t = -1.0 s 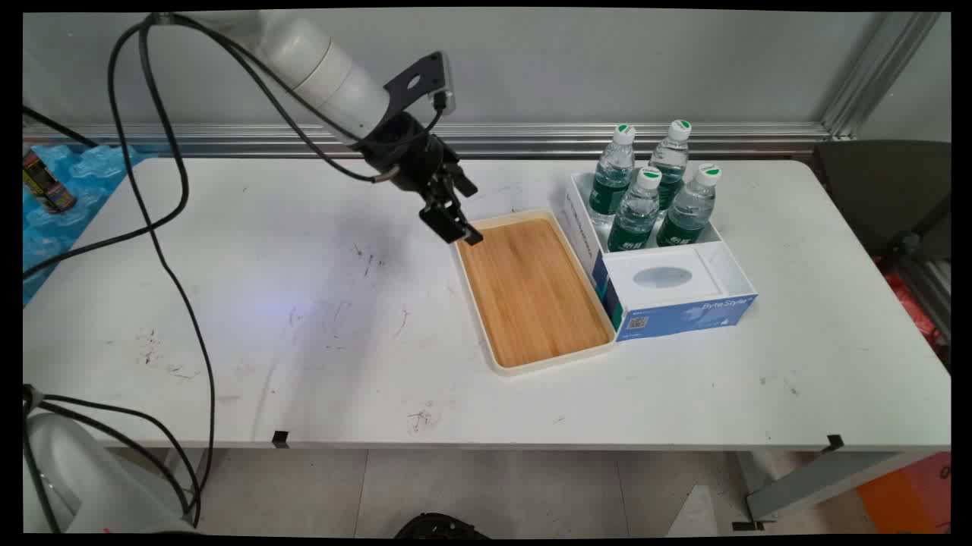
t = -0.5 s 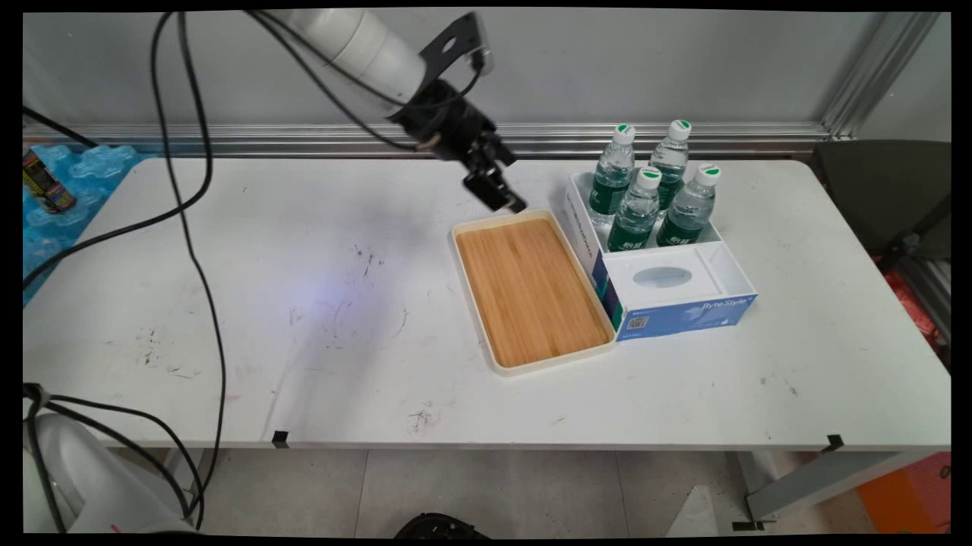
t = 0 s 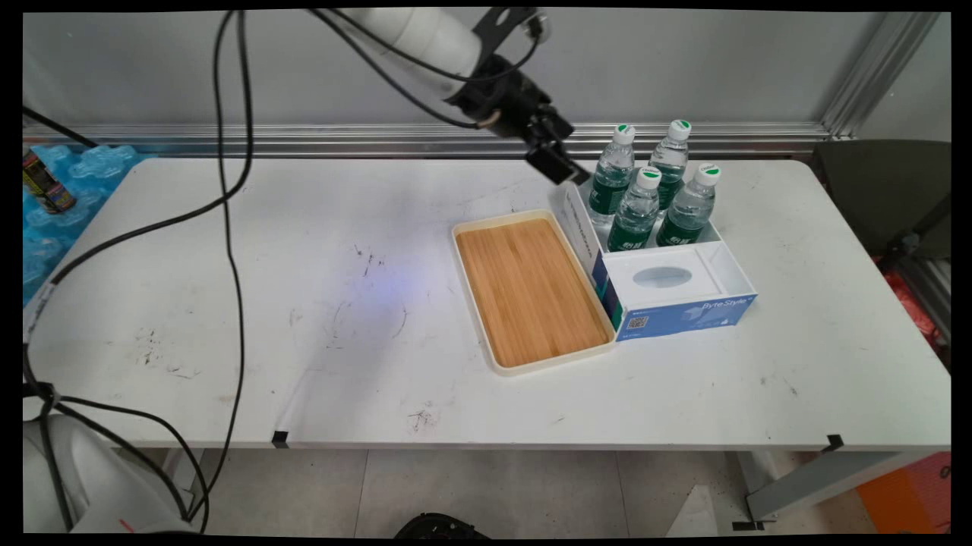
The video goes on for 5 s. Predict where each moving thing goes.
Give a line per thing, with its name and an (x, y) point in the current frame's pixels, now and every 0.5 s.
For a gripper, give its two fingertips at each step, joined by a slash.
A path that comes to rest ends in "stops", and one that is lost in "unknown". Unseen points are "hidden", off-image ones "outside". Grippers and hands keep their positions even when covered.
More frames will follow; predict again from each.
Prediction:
water bottle with green label: (635, 220) (635, 220) (635, 220) (635, 220) (635, 220) (635, 220) (639, 210) (643, 182) (634, 164) (598, 180) (575, 210)
black robot gripper: (583, 177)/(568, 130) (622, 186)/(607, 139) (641, 202)/(624, 155) (645, 207)/(628, 162) (649, 213)/(631, 170) (653, 218)/(635, 178) (657, 208)/(643, 180) (663, 177)/(648, 151) (657, 160)/(642, 134) (619, 178)/(607, 150) (594, 211)/(585, 179)

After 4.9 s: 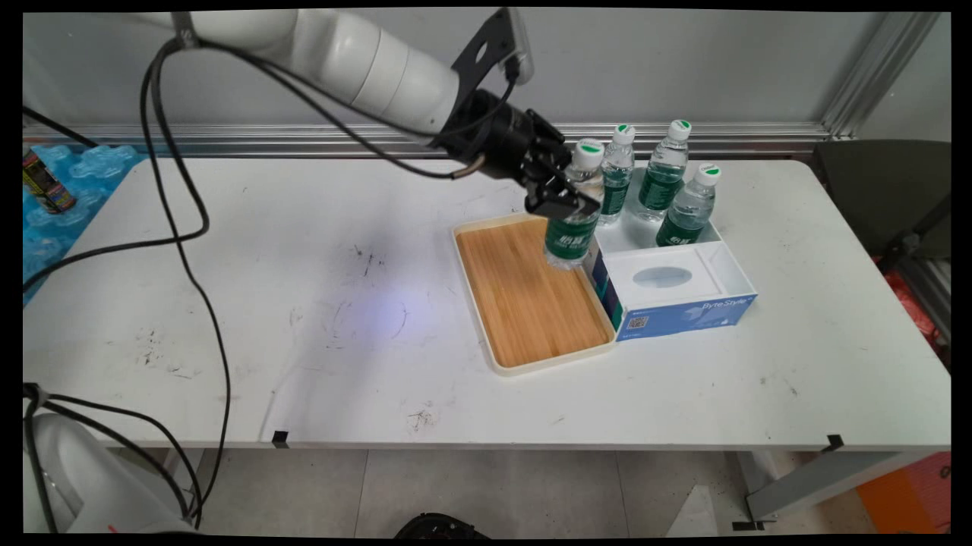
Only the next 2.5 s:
water bottle with green label: (576, 206) (569, 230) (574, 244) (580, 256) (584, 263) (585, 265)
black robot gripper: (595, 208)/(586, 176) (587, 232)/(578, 201) (592, 248)/(583, 217) (598, 261)/(588, 231) (602, 269)/(591, 239) (603, 271)/(592, 241)

